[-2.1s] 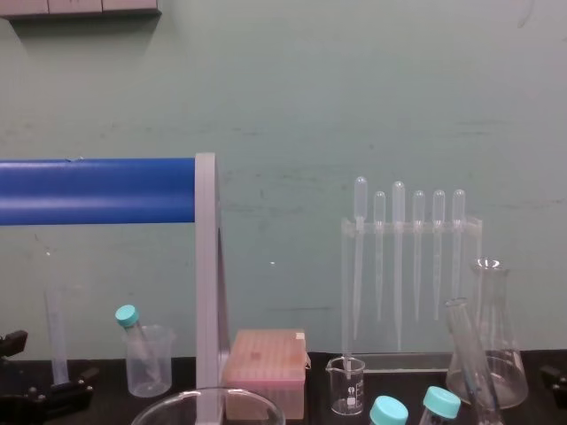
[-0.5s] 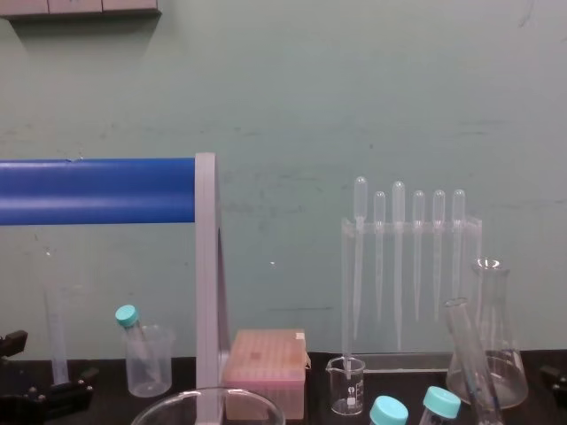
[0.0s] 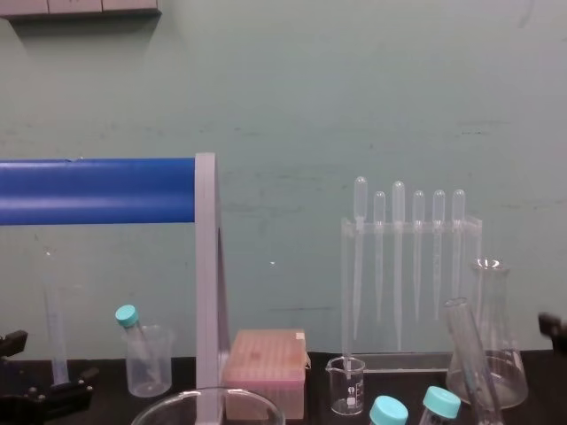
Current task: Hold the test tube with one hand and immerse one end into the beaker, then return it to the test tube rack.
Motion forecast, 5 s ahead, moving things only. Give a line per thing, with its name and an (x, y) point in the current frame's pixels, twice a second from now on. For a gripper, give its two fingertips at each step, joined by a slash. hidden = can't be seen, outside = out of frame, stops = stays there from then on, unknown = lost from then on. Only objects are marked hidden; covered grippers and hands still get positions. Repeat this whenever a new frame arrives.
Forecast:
glass test tube: (484, 405) (484, 405) (484, 405) (484, 405) (484, 405) (484, 405) (484, 405) (484, 405) (484, 404) (487, 402) (490, 385)
right gripper: (542, 323)/(565, 294) (488, 214)/(537, 190) (454, 257)/(487, 224) (444, 323)/(475, 287) (433, 346)/(464, 309) (429, 351)/(460, 315) (425, 353)/(458, 318) (425, 352)/(456, 319) (430, 345)/(449, 322) (438, 339)/(447, 327) (443, 317)/(452, 306)

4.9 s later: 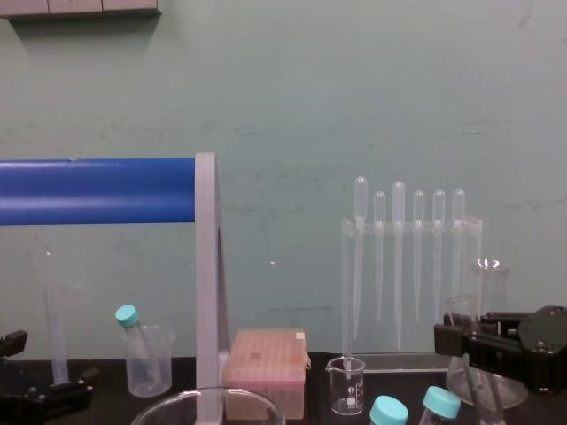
glass test tube: (487, 402) (502, 316) (487, 239) (466, 246) (462, 246) (463, 245) (463, 245) (438, 229) (296, 205) (210, 264) (198, 331)
right gripper: (438, 339)/(447, 327) (462, 230)/(472, 223) (460, 143)/(470, 144) (438, 153)/(448, 152) (435, 154)/(445, 153) (436, 153)/(446, 152) (436, 153)/(446, 152) (415, 136)/(424, 135) (267, 101)/(276, 101) (169, 149)/(178, 147) (151, 235)/(160, 227)

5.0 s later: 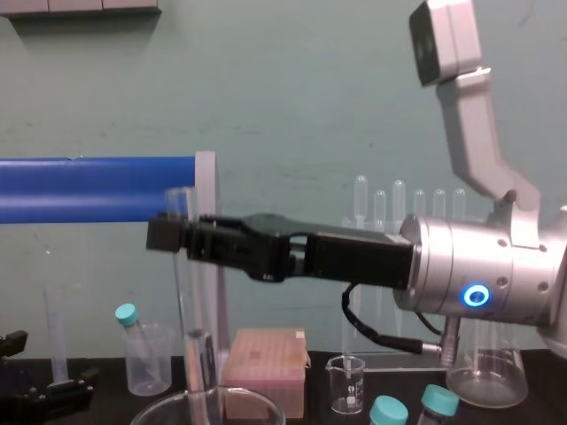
glass test tube: (198, 331) (203, 378) (207, 396) stops
right gripper: (151, 235)/(160, 227) (150, 290)/(160, 279) (154, 313)/(163, 301) stops

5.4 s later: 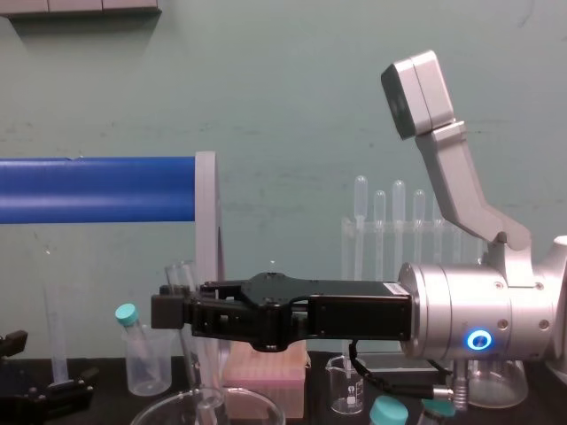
glass test tube: (207, 396) (207, 396) (207, 396) (207, 396) (206, 391) (202, 339) (241, 197) (390, 151) (505, 202) (527, 287) (510, 326)
right gripper: (154, 312)/(163, 300) (154, 312)/(163, 300) (154, 312)/(163, 300) (154, 312)/(163, 300) (153, 305)/(162, 294) (153, 243)/(163, 235) (210, 83)/(217, 82) (366, 29)/(375, 33) (472, 89)/(482, 89) (484, 191)/(495, 186) (465, 240)/(475, 234)

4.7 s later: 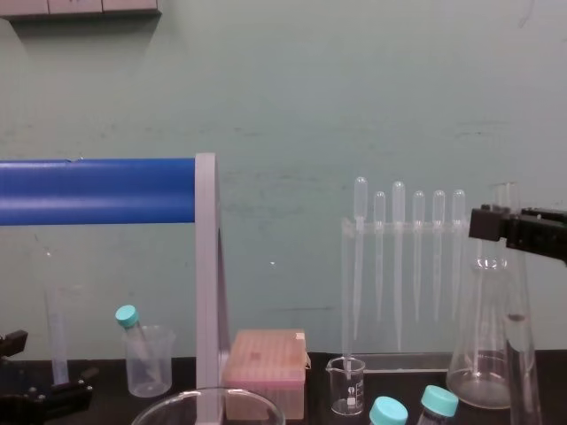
glass test tube: (517, 313) (504, 335) (491, 357) (478, 380) (477, 386) (476, 387) (478, 394) (480, 404) stops
right gripper: (473, 223)/(484, 218) (459, 252)/(469, 245) (445, 280)/(454, 273) (431, 309)/(439, 300) (429, 319)/(438, 310) (427, 321)/(437, 310) (423, 324)/(441, 307) (419, 328)/(446, 303) (442, 166)/(477, 151) (542, 272)/(565, 250) (543, 351)/(565, 323)

